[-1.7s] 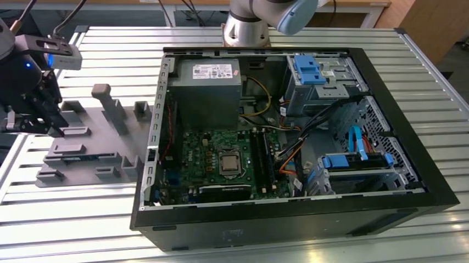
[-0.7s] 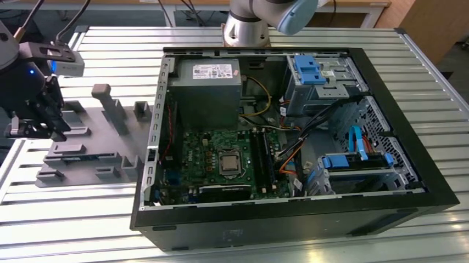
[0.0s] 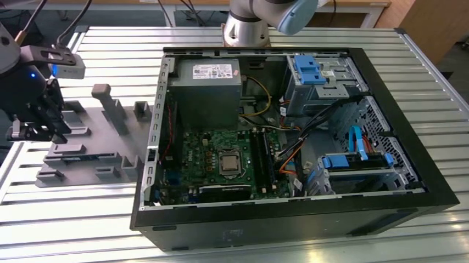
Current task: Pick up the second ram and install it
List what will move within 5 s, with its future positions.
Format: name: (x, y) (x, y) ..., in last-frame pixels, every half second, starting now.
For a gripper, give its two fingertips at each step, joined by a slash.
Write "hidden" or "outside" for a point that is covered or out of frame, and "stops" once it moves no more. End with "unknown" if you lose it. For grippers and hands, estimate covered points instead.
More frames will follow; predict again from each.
gripper: (67, 134)/(63, 143) (67, 134)/(63, 143) (67, 135)/(64, 144) (68, 136)/(65, 145) (69, 138)/(66, 147) (70, 139)/(66, 148) (70, 140)/(67, 149) (70, 140)/(67, 149) (70, 140)/(67, 149) (71, 141)/(68, 150) (72, 143)/(69, 152)

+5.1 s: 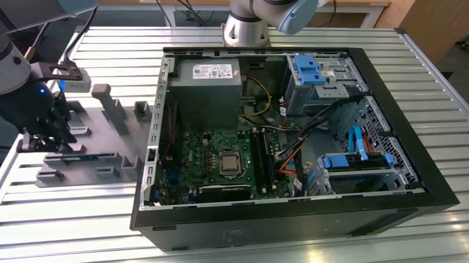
gripper: (73, 144)/(69, 153) (74, 145)/(71, 154) (74, 147)/(71, 156) (74, 149)/(71, 158) (75, 150)/(72, 159) stops

